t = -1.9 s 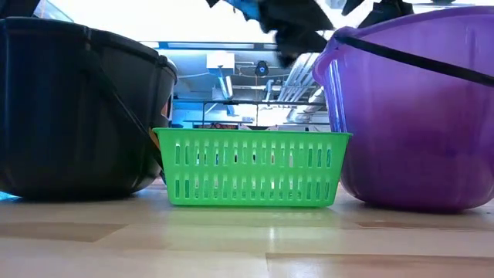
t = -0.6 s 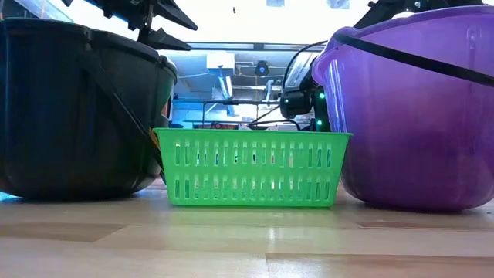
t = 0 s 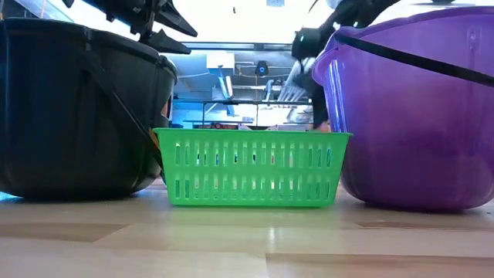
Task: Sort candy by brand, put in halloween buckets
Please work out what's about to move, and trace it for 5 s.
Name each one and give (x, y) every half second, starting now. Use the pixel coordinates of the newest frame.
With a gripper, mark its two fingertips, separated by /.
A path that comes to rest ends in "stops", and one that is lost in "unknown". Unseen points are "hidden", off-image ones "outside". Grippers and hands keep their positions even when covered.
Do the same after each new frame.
left gripper: (198, 35)/(191, 52) (198, 35)/(192, 52) (198, 35)/(192, 53) (187, 64)/(181, 79) (169, 113)/(162, 121) (158, 148)/(151, 151) (158, 152)/(151, 155) (158, 148)/(151, 152) (158, 151)/(151, 154) (156, 154)/(153, 156) (158, 145)/(155, 147)
right gripper: (318, 127)/(324, 126) (323, 77)/(339, 86) (327, 27)/(353, 45) (325, 16)/(355, 34) (320, 31)/(348, 42) (316, 40)/(343, 47) (316, 42)/(343, 48) (315, 42)/(343, 48) (314, 42)/(343, 48) (314, 44)/(343, 49) (313, 46)/(341, 51)

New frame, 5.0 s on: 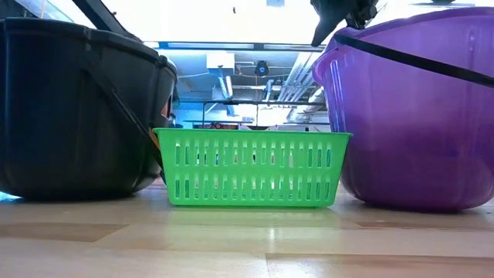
left gripper: (158, 145)/(155, 147) (199, 69)/(195, 73) (227, 37)/(224, 48) (247, 36)/(244, 55) (267, 35)/(265, 61) (249, 14)/(249, 28) (231, 0)/(231, 9) (229, 0)/(228, 12) outside outside outside
right gripper: (313, 46)/(341, 51) (321, 25)/(343, 37) (333, 26)/(351, 39) (345, 43)/(364, 51) (358, 59)/(377, 64) (363, 107)/(382, 110) (361, 144)/(374, 145) (356, 143)/(362, 143) (343, 93)/(348, 93) (374, 0)/(380, 3) (360, 8)/(390, 27)

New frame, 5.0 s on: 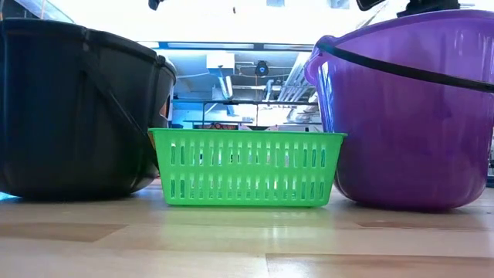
yellow candy packet: hidden hidden hidden hidden hidden (170, 113) (245, 70) (338, 17) hidden hidden hidden
left gripper: outside outside (176, 135)/(159, 145) (161, 151)/(152, 154) (156, 154)/(152, 156) (167, 110)/(163, 113) (240, 59)/(237, 61) (328, 10)/(326, 10) (312, 6)/(308, 11) (269, 12)/(265, 26) (227, 19)/(221, 40)
right gripper: (360, 8)/(390, 27) (326, 13)/(347, 33) (303, 15)/(319, 38) (299, 15)/(312, 44) (296, 13)/(310, 44) (297, 3)/(303, 31) outside outside outside outside (382, 131)/(401, 135)

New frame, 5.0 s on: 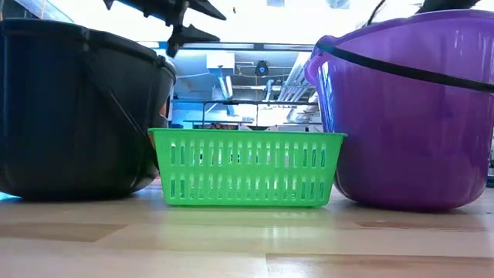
red Skittles packet: hidden hidden hidden (298, 95) (267, 129) (237, 163) (218, 183) stops
left gripper: (227, 19)/(221, 40) outside outside outside outside outside outside (151, 105)/(137, 112) (142, 141)/(127, 144) (131, 151)/(120, 153) (123, 148)/(120, 151)
right gripper: (382, 131)/(401, 135) (377, 143)/(388, 145) (354, 120)/(359, 121) (315, 71)/(321, 75) (296, 64)/(305, 75) (277, 58)/(289, 74) (297, 58)/(315, 71) (330, 53)/(354, 60) (332, 45)/(355, 54) stops

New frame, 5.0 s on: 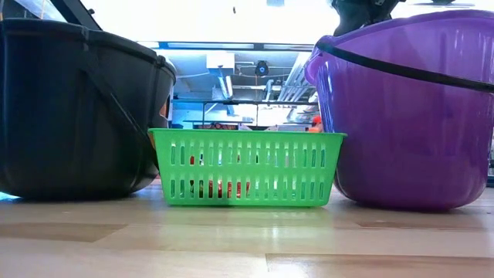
red Skittles packet: hidden hidden hidden (224, 70) (265, 153) (281, 185) stops
red Skittles packet: hidden hidden hidden hidden hidden hidden hidden hidden hidden (251, 29) (245, 61)
left gripper: (123, 148)/(120, 151) (143, 81)/(139, 85) (181, 55)/(177, 60) (211, 31)/(207, 39) (209, 17)/(207, 31) (203, 9)/(201, 27) (195, 6)/(191, 24) (191, 7)/(186, 24) (191, 9)/(186, 25) (191, 11)/(185, 27) (190, 32)/(185, 46)
right gripper: (330, 43)/(354, 53) (311, 38)/(333, 40) (309, 38)/(333, 40) (313, 42)/(337, 44) (343, 62)/(364, 65) (360, 94)/(376, 97) (367, 134)/(377, 135) (348, 123)/(355, 124) (311, 76)/(317, 79) (273, 30)/(279, 33) (269, 19)/(278, 23)

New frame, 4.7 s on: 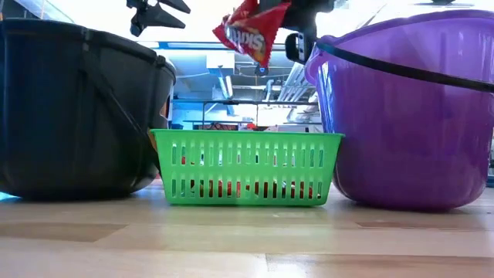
red Skittles packet: (251, 29) (240, 81) (230, 133) (224, 164) (224, 164) (224, 164) (223, 165) (223, 165) stops
red Skittles packet: hidden hidden hidden hidden hidden hidden hidden hidden (254, 111) (257, 133) (259, 151)
left gripper: (191, 12)/(185, 27) (189, 46)/(185, 59) (188, 80)/(185, 92) (184, 109)/(178, 120) (176, 131)/(158, 143) (176, 131)/(166, 141) (201, 102)/(185, 111) (226, 72)/(205, 82) (239, 44)/(217, 53) (209, 19)/(199, 27) (185, 0)/(186, 8)
right gripper: (259, 12)/(264, 15) (277, 25)/(287, 27) (295, 38)/(310, 39) (311, 42)/(327, 44) (326, 32)/(333, 37) (326, 30)/(337, 28) (336, 21)/(349, 18) (347, 12)/(361, 8) (356, 13)/(372, 8) (362, 48)/(380, 49) (369, 88)/(388, 92)

